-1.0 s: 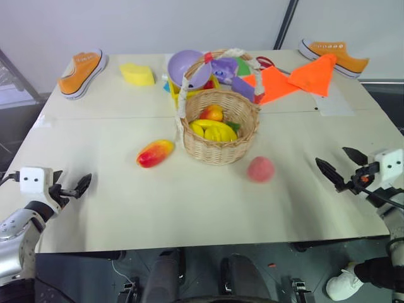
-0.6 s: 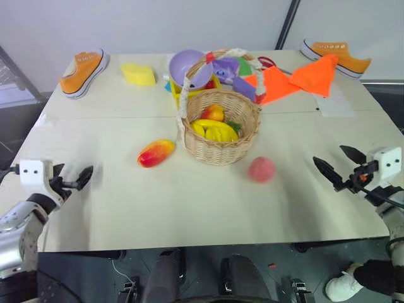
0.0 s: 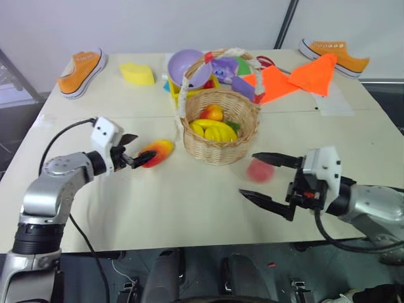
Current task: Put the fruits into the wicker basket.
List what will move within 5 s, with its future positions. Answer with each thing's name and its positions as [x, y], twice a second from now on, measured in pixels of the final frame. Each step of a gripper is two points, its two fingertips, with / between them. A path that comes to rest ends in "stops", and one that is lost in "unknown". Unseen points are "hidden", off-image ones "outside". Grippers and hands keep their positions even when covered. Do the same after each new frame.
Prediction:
red-yellow mango: [155, 153] [158, 153] [145, 131] [208, 117] [226, 113] [230, 113] [233, 114] [232, 114] [231, 114] [268, 116] [330, 120]
pink peach: [261, 170] [261, 170] [261, 170] [263, 170] [263, 160] [263, 143] [253, 115] [246, 120] [239, 126] [271, 128] [324, 130]
wicker basket: [220, 121] [220, 121] [220, 121] [222, 120] [223, 120] [220, 118] [220, 118] [219, 119] [218, 120] [253, 119] [310, 117]
yellow banana bunch: [214, 132] [214, 132] [214, 132] [216, 131] [216, 131] [214, 130] [215, 130] [213, 130] [210, 131] [242, 127] [296, 121]
round red-orange fruit: [212, 114] [212, 114] [212, 114] [212, 114] [212, 114] [212, 114] [212, 114] [211, 114] [210, 113] [248, 113] [309, 113]
left gripper: [157, 153]/[139, 136] [163, 164]/[149, 148] [151, 142]/[134, 128] [207, 128]/[189, 107] [211, 134]/[195, 110] [200, 151]/[186, 124] [184, 159]/[172, 133] [189, 155]/[175, 128] [194, 151]/[179, 124] [200, 148]/[185, 121] [209, 150]/[194, 121]
right gripper: [238, 189]/[251, 155] [222, 186]/[237, 150] [221, 181]/[237, 146] [231, 171]/[248, 141] [242, 159]/[260, 134] [248, 147]/[264, 126] [243, 125]/[259, 102] [244, 113]/[263, 94] [246, 100]/[266, 86] [286, 99]/[296, 94] [346, 102]/[353, 98]

